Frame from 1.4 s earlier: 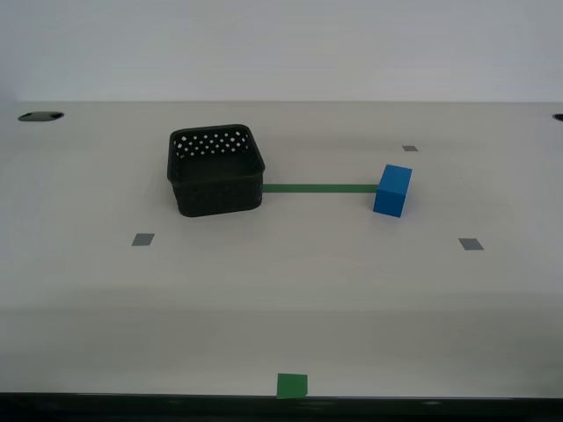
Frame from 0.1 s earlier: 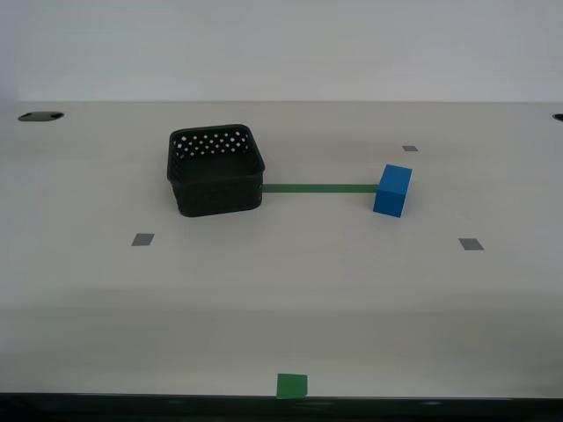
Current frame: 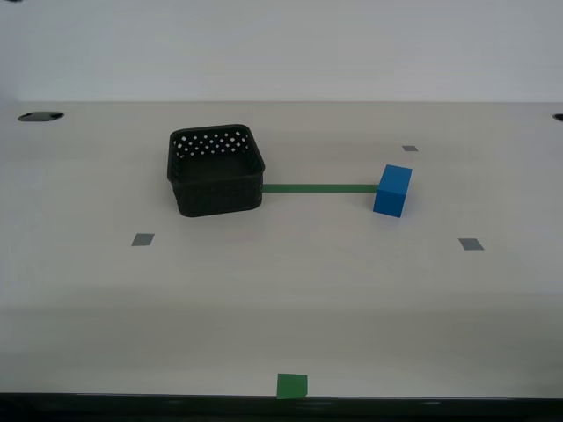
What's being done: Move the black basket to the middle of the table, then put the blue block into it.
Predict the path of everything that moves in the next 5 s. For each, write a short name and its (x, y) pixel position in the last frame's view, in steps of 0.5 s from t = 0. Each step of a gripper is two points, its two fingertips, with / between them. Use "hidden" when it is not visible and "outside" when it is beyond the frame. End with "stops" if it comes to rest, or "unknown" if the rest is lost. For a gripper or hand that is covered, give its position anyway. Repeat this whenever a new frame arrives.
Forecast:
black perforated basket: (216, 171) (216, 171) (216, 171) (216, 171) (216, 171) (210, 170) (254, 158) (297, 147) (306, 180) stops
robot's left gripper: (20, 5)/(20, 5) (114, 116)/(114, 116) (170, 122)/(173, 122) (146, 150)/(175, 149) (163, 183)/(188, 182) (187, 168)/(187, 168) (265, 148)/(265, 148) (266, 146)/(266, 146) (257, 147)/(281, 145) (216, 99)/(224, 98) (174, 94)/(174, 94)
robot's right gripper: outside outside outside outside outside (561, 38)/(561, 38) (561, 37)/(561, 37) (561, 38)/(561, 38) (531, 51)/(532, 51) (483, 63)/(505, 73) (411, 141)/(440, 152)

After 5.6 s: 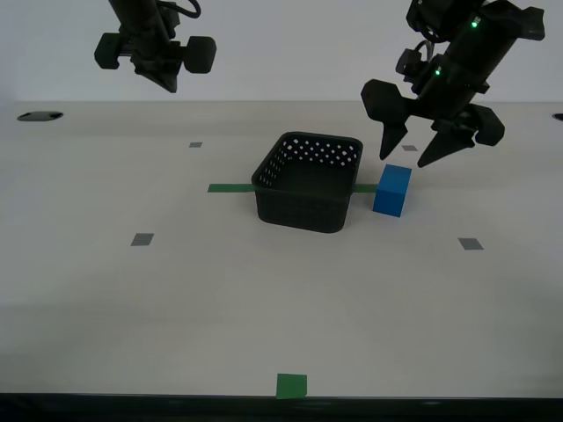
blue block: (392, 191) (394, 192) (387, 175) (346, 121) (328, 94) (298, 166) (294, 175) stops
robot's right gripper: (382, 160)/(416, 167) (376, 177)/(414, 185) (375, 181)/(397, 185) (318, 91)/(337, 102) (308, 91)/(330, 101) (298, 86)/(337, 106) stops

